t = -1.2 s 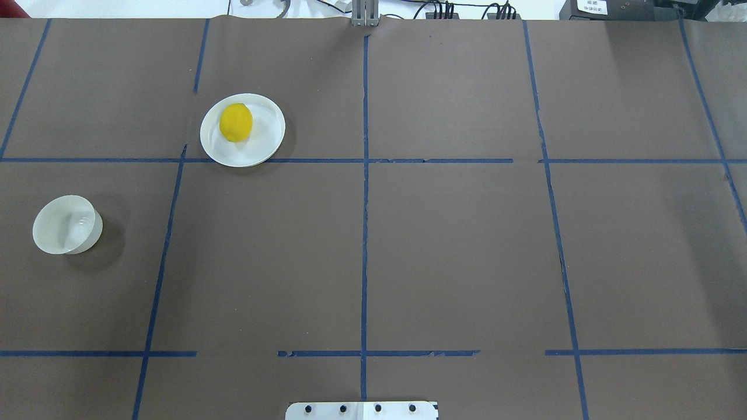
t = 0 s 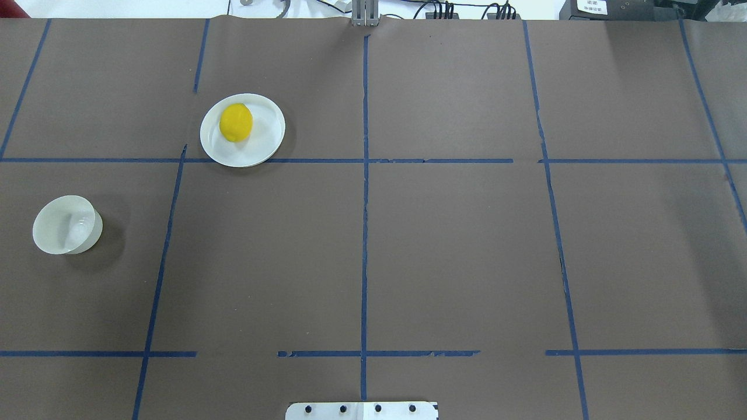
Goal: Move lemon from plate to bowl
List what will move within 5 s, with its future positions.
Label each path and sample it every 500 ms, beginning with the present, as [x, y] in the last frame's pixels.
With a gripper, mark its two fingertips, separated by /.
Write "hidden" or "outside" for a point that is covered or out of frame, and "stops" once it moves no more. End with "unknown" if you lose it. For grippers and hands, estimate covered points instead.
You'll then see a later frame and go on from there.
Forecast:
yellow lemon: [236, 123] [236, 123] [236, 123] [236, 123] [236, 123] [236, 123] [236, 122] [198, 121] [129, 149] [66, 196] [48, 214]
black robot gripper: outside outside outside [188, 105]/[233, 107] [207, 107]/[250, 111] [216, 121]/[257, 125] [220, 124]/[255, 128] [183, 123]/[216, 127] [114, 152]/[148, 158] [50, 200]/[85, 206] [31, 218]/[67, 225]

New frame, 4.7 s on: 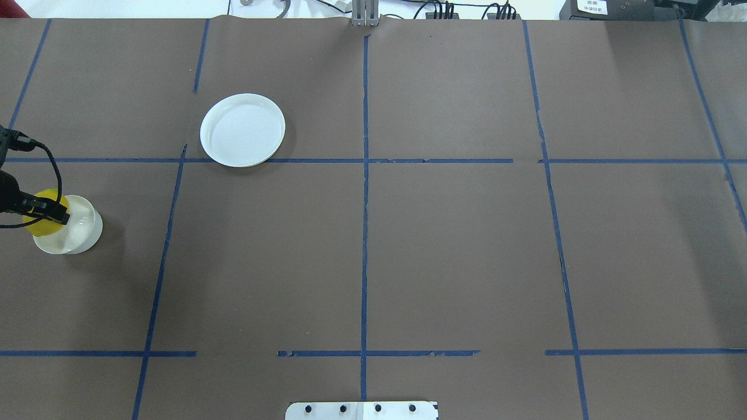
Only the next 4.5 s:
yellow lemon: [45, 212] [49, 216] [53, 220] [57, 228] stops

